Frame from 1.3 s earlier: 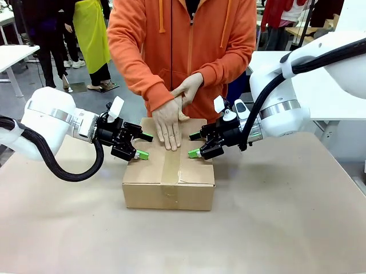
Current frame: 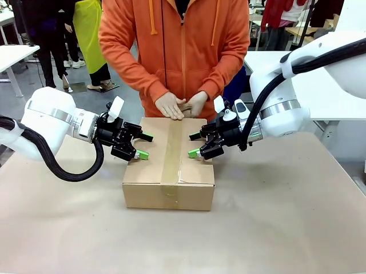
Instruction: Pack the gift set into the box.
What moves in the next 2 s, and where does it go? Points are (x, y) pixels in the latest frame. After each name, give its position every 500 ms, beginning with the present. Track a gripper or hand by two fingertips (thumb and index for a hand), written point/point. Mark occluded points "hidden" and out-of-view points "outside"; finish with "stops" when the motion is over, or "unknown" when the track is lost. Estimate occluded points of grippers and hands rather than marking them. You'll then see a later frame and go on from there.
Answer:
hand on the right: (180, 108)/(185, 117) (202, 118)/(208, 123) (211, 124)/(216, 131) (210, 126)/(215, 132) (209, 127)/(214, 133)
robot's left gripper: (149, 158)/(153, 140) (149, 158)/(153, 139) (127, 136)/(133, 115) outside (21, 90)/(20, 65)
robot's right gripper: (191, 139)/(190, 154) (191, 139)/(190, 154) (218, 103)/(214, 120) (306, 94)/(296, 108) (294, 91)/(285, 108)

